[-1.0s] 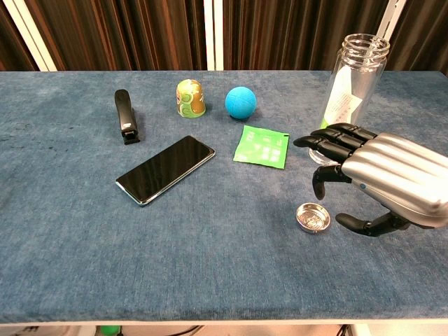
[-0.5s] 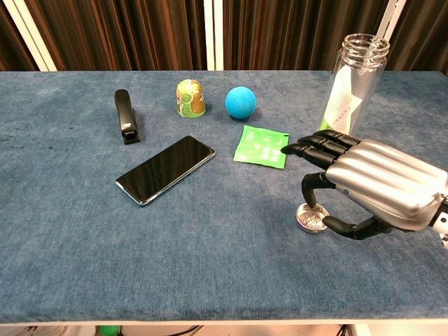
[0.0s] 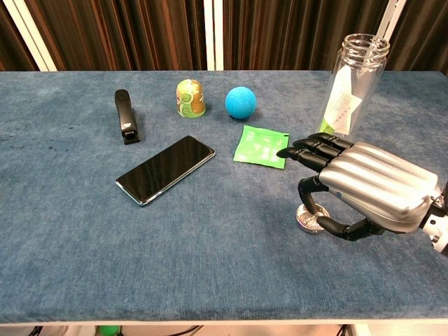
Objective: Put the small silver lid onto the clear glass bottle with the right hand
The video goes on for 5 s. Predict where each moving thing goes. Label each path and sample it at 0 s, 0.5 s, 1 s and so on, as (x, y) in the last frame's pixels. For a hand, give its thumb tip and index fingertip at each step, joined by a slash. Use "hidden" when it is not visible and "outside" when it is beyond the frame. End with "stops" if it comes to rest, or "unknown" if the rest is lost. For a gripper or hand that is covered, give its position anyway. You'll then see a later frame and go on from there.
small silver lid: (313, 218) (311, 217) (311, 198) (318, 60) hidden (369, 11) (371, 30) (372, 35) (370, 39) (365, 47) (365, 47)
five-fingered robot hand: (319, 220)/(314, 212) (315, 216)/(313, 211) (316, 199)/(315, 193) (334, 55)/(327, 47) outside (378, 4)/(373, 3) (374, 21)/(375, 15) (374, 26)/(375, 20) (374, 29)/(372, 22) (375, 35)/(361, 26) (381, 18)/(364, 0)

